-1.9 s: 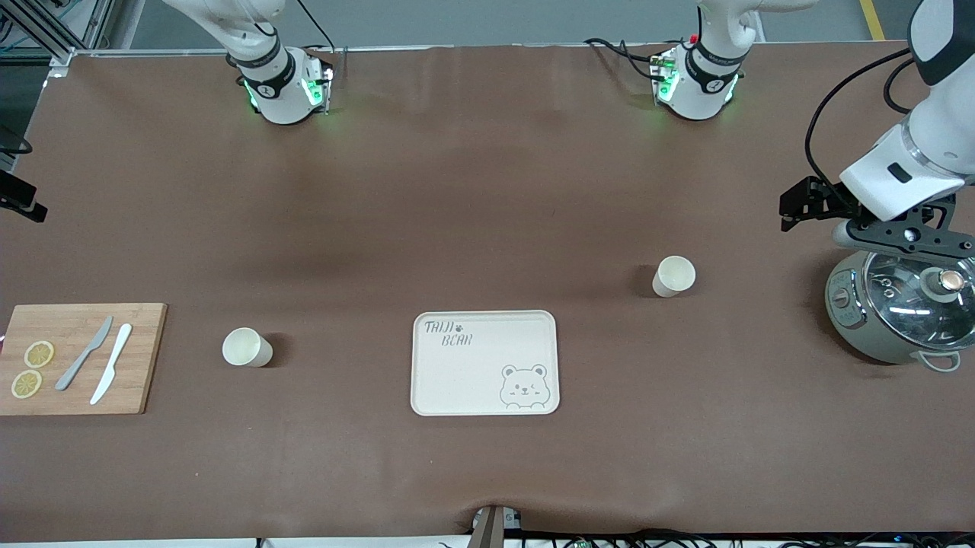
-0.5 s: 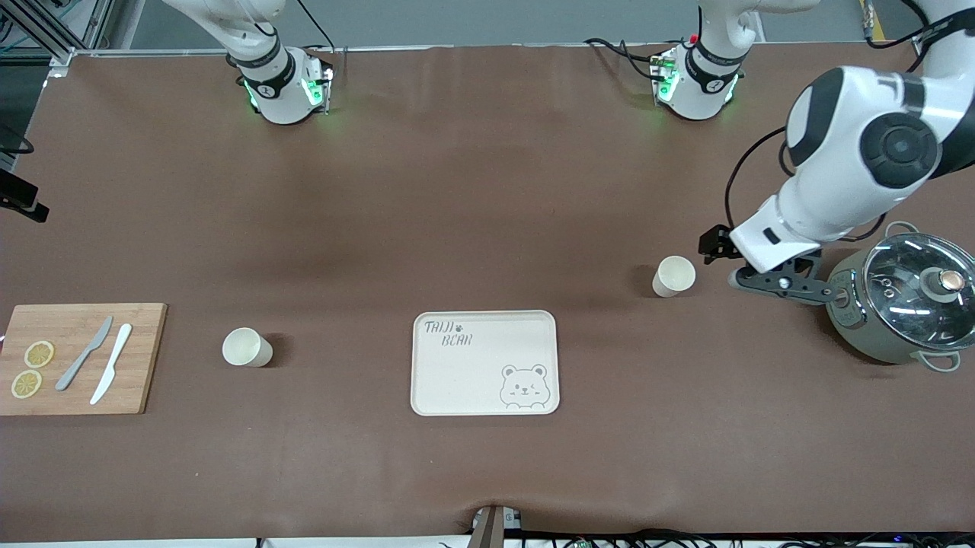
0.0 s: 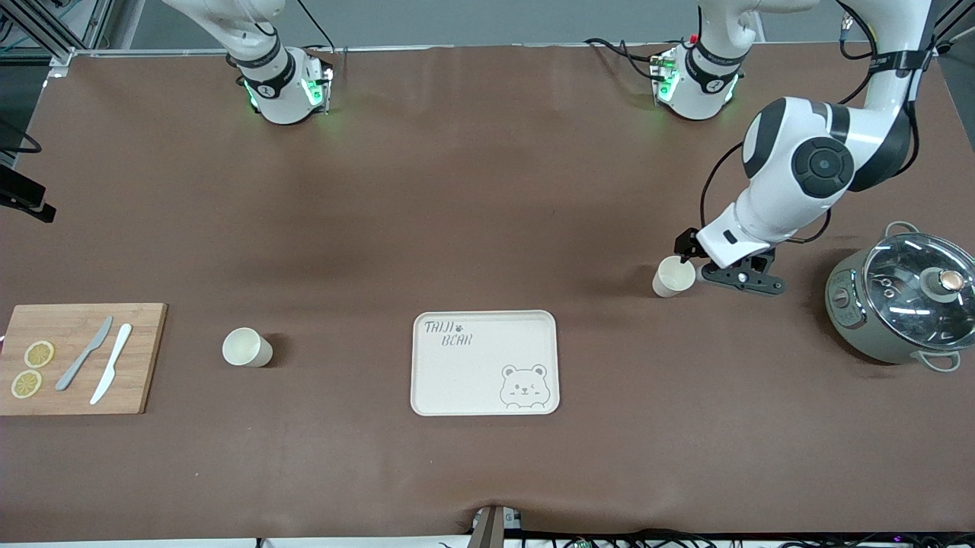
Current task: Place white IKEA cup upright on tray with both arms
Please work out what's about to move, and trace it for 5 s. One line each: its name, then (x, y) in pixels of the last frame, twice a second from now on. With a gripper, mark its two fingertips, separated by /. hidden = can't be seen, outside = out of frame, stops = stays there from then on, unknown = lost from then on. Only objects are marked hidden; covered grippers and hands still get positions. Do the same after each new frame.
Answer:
white cup: (673, 276) (673, 276) (673, 276) (673, 276) (672, 277) (671, 279) (670, 282) (650, 302) (575, 328) (543, 338) (521, 333)
robot's left gripper: (683, 260)/(730, 270) (684, 265)/(727, 273) (676, 270)/(718, 277) (671, 277)/(712, 284) (666, 281)/(706, 288) (677, 285)/(691, 288) (683, 289)/(684, 289) (664, 307)/(665, 307) (587, 331)/(588, 331) (555, 342)/(557, 341) (532, 336)/(534, 335)
robot's right gripper: outside/(52, 217) (22, 249)/(87, 246) (82, 313)/(138, 308) (132, 340)/(179, 336) (164, 351)/(208, 347) (180, 348)/(222, 344) (189, 345)/(230, 340) (195, 343)/(235, 337) (199, 344)/(239, 338) (206, 346)/(245, 340) (212, 346)/(251, 341)

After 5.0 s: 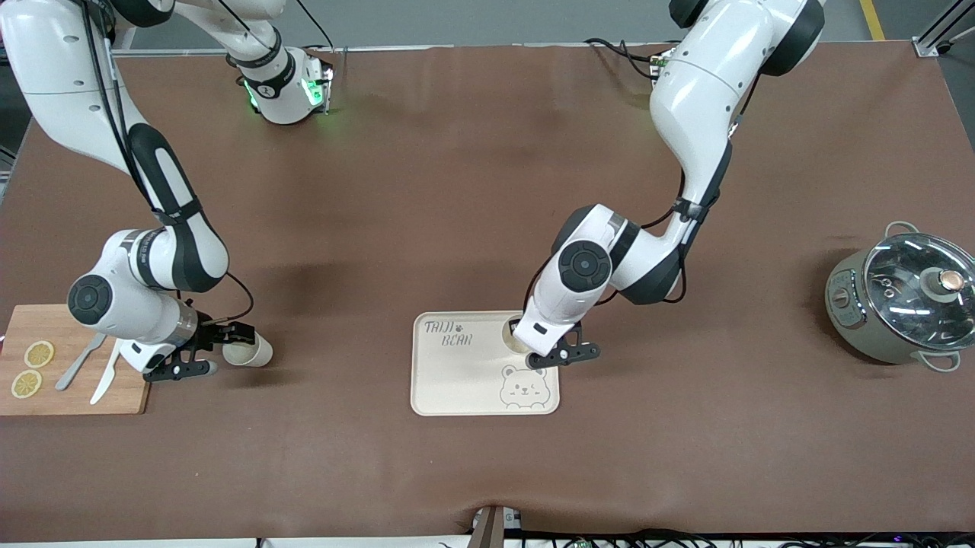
white cup: (247, 347) (247, 347) (247, 344) (248, 341) (243, 340) (267, 341) (358, 327) (408, 329) (433, 337) (439, 346) (440, 349)
robot's left gripper: (533, 336)/(534, 335) (532, 336)/(534, 335) (536, 338)/(537, 338) (534, 342)/(535, 342) (524, 346)/(543, 343) (519, 338)/(561, 329) (572, 346)/(619, 336) (742, 356)/(797, 356) (757, 345)/(814, 349) (762, 319)/(821, 323) (835, 297)/(899, 300)
robot's right gripper: (211, 346)/(250, 341) (212, 346)/(251, 340) (223, 346)/(246, 343) (237, 345)/(239, 345) (234, 347)/(236, 347) (240, 345)/(242, 345) (350, 325)/(351, 325) (414, 324)/(415, 324) (421, 338)/(422, 339) (428, 347)/(429, 348) (429, 347)/(430, 347)

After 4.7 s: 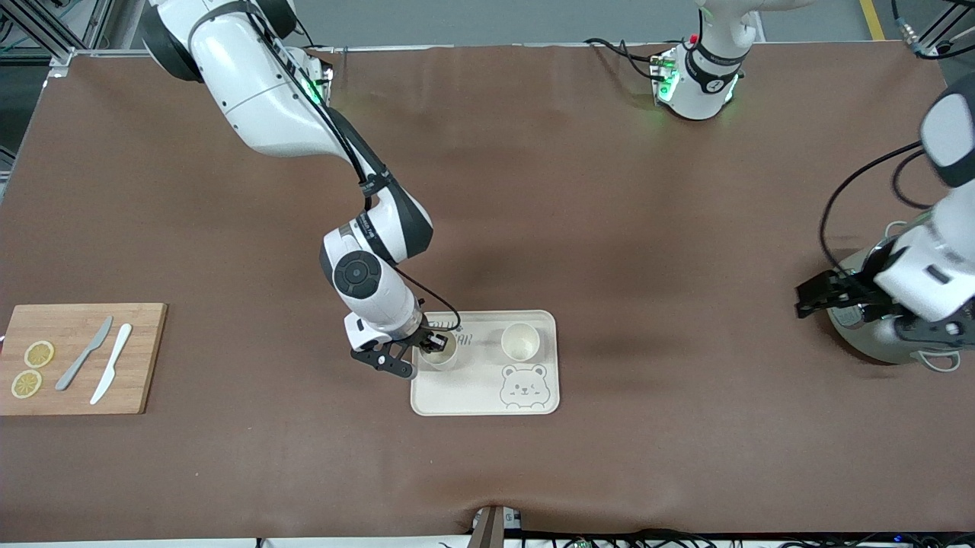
robot's left gripper: (796, 314)/(857, 317) (838, 290)/(902, 292) (822, 266)/(886, 270) (819, 233)/(884, 237) (821, 236)/(883, 240) (787, 237)/(847, 245) (788, 242)/(849, 250) (791, 239)/(853, 247) stops
robot's right gripper: (428, 348)/(429, 348) (428, 347)/(433, 348) (409, 348)/(443, 356) (383, 327)/(427, 337) (290, 249)/(345, 258) (100, 206)/(162, 210) (73, 214)/(133, 217) (65, 214)/(126, 217) (47, 212)/(109, 217) stops

